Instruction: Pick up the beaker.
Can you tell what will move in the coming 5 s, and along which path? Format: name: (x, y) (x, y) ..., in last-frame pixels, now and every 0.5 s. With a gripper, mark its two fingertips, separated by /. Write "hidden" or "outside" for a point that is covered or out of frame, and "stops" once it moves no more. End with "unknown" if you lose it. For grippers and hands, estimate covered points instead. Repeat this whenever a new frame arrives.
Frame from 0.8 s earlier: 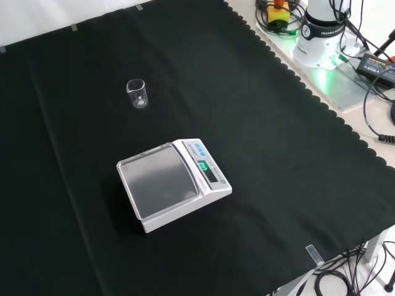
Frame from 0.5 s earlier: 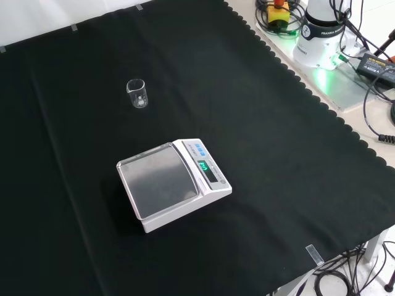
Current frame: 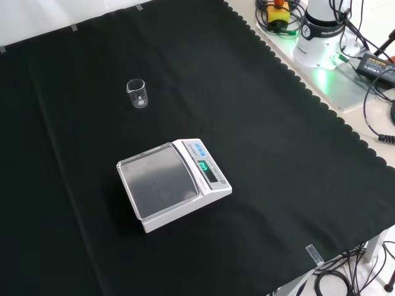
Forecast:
robot gripper: outside outside outside (124, 4)/(178, 14) (112, 24)/(164, 39) (107, 44)/(156, 57) (106, 59)/(152, 71) (105, 75)/(148, 86) (107, 86)/(146, 96) (112, 91)/(147, 99) (120, 92)/(147, 98)

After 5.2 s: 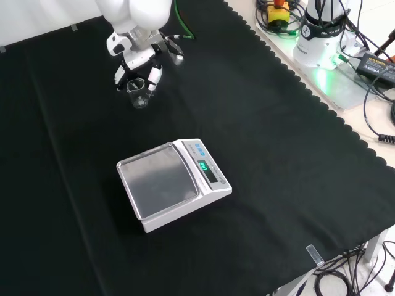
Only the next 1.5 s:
small clear glass beaker: (138, 93) (138, 92) (136, 80) (135, 68)
robot gripper: (124, 92)/(147, 97) (125, 90)/(147, 95) (123, 78)/(146, 83) (121, 66)/(146, 71)

